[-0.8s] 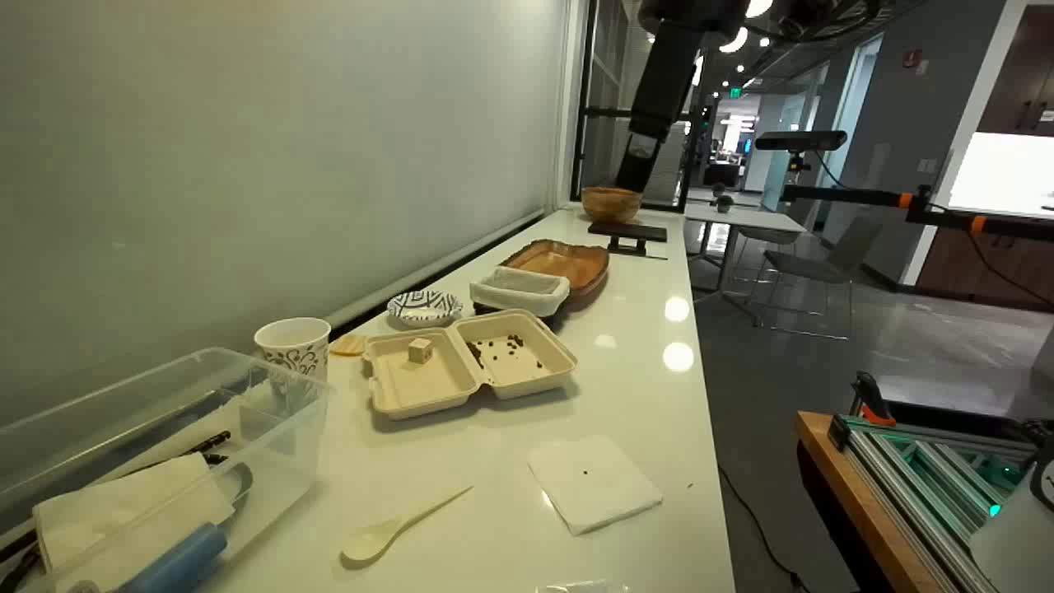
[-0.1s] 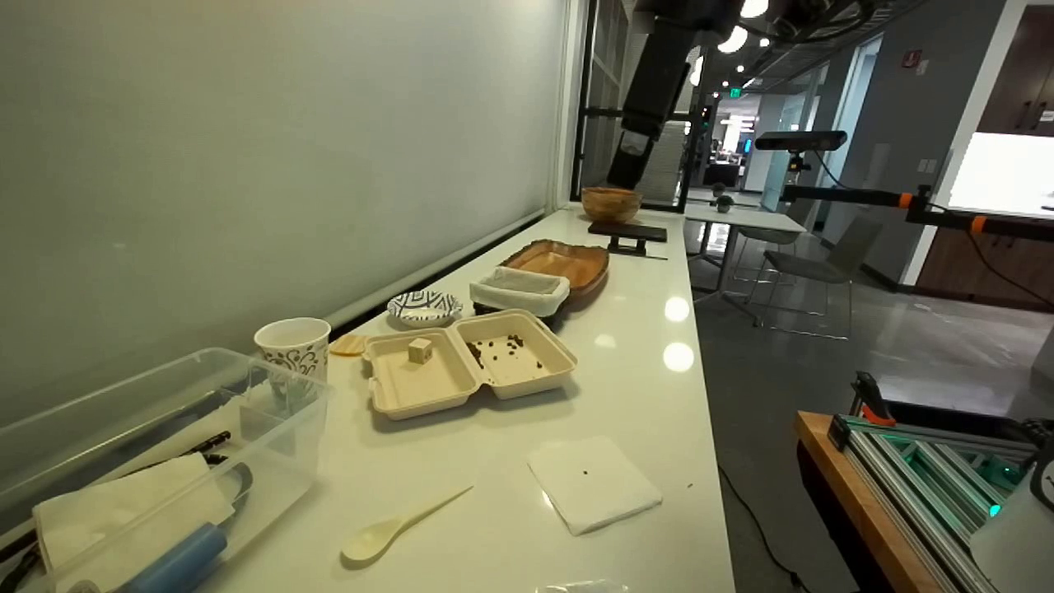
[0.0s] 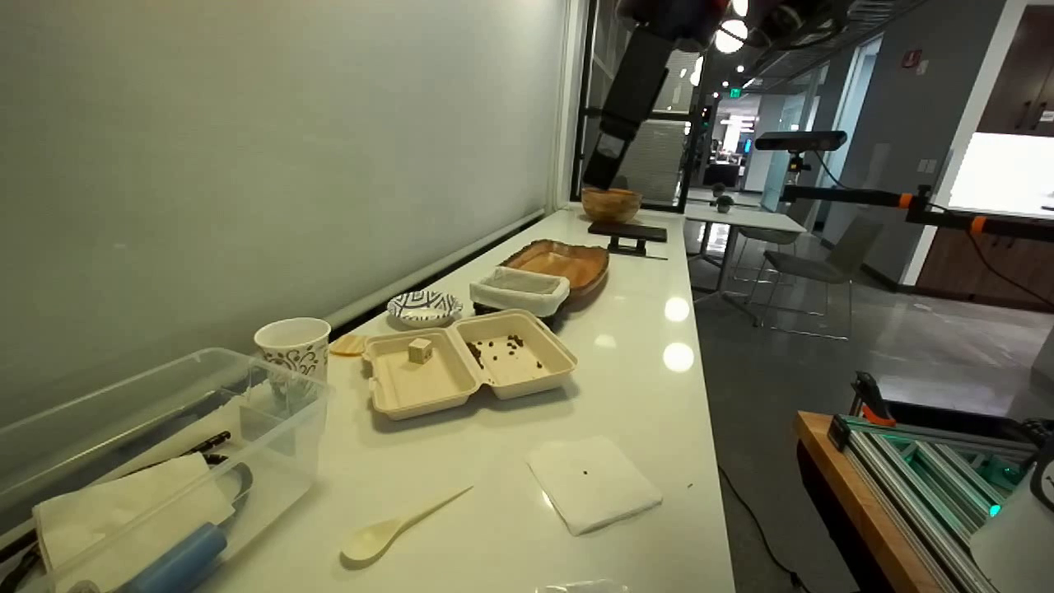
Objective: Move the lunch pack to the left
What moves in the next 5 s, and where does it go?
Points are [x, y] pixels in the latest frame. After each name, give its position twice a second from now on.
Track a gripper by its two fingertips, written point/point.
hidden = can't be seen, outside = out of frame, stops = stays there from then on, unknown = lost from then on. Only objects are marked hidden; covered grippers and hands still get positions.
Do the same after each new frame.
gripper: [601, 176]/[593, 188] [521, 254]/[525, 290] [513, 263]/[516, 300] [497, 279]/[510, 322] [462, 326]/[483, 373] [449, 346]/[466, 388] [451, 362]/[464, 399] [445, 386]/[451, 408] [442, 394]/[447, 411] [442, 406]/[444, 413] [441, 421]/[441, 423]

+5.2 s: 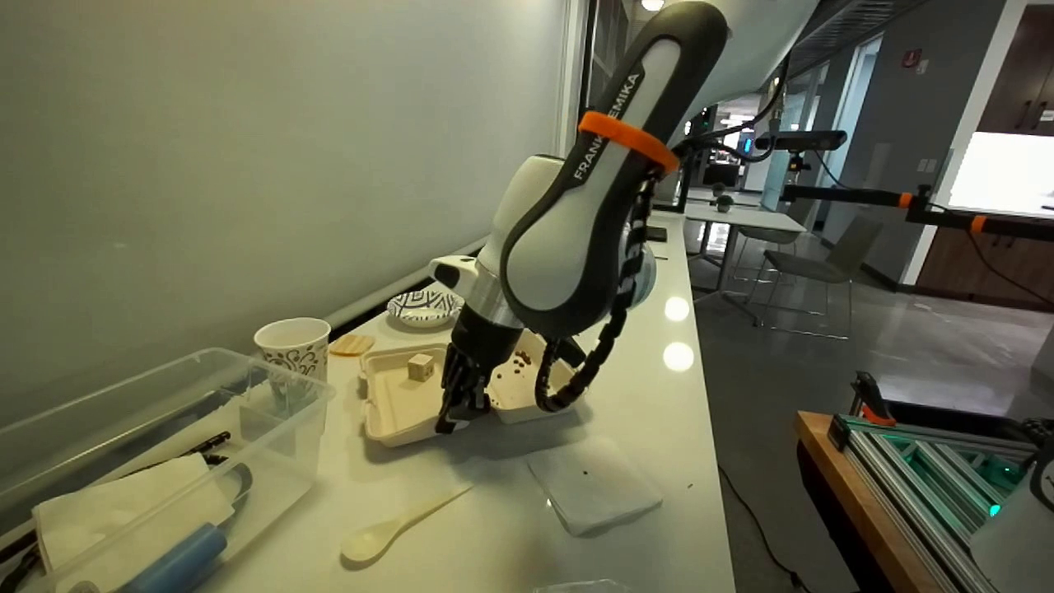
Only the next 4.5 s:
beige clamshell lunch pack: [471, 385] [465, 415] [462, 434] [464, 462] [466, 516] [456, 547] [441, 519] [429, 499] [407, 525] [393, 535]
small wooden cube: [420, 367] [406, 395] [398, 412] [392, 441] [378, 504] [357, 544] [356, 510] [354, 483] [315, 522] [293, 545]
clear plastic bin with utensils: [148, 481] [148, 481] [147, 481] [141, 484] [129, 489] stops
gripper: [442, 429]/[442, 430] [433, 461]/[434, 462] [433, 497]/[434, 499] [433, 502]/[434, 504] outside outside outside [459, 550]/[461, 551] outside outside

